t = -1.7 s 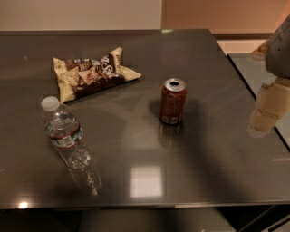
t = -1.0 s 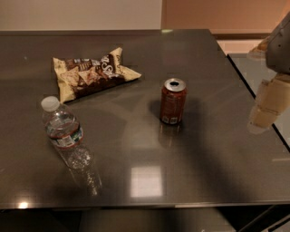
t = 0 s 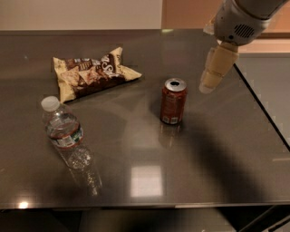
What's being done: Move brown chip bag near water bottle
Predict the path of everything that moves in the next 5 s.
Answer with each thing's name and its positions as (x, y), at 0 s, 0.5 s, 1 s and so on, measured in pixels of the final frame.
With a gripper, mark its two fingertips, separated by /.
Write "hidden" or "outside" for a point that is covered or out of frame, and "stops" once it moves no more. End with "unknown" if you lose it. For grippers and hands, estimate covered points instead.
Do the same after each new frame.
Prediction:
robot gripper: (205, 90)/(205, 30) (181, 81)/(183, 25) (163, 80)/(167, 28) (147, 82)/(154, 33) (131, 85)/(141, 39) (129, 82)/(136, 38) (126, 78)/(132, 37) (121, 78)/(126, 39) (115, 80)/(119, 41) (109, 82)/(113, 44) (102, 85)/(107, 47)

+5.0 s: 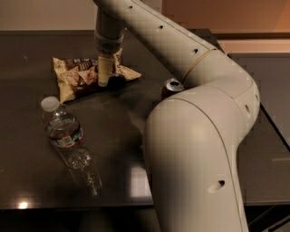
brown chip bag: (92, 76) (92, 76) (91, 74) (91, 73) (89, 72) (84, 77) (79, 82) (74, 88) (71, 96) (70, 101) (72, 105)
robot gripper: (102, 85)/(107, 47) (99, 85)/(103, 49) (97, 84)/(100, 56) (96, 81)/(98, 64) (93, 77)/(94, 68) (88, 82)/(90, 73) (84, 86)/(85, 78) (79, 92)/(81, 83) (76, 99)/(77, 90) (74, 105)/(76, 96) (75, 109)/(77, 100)

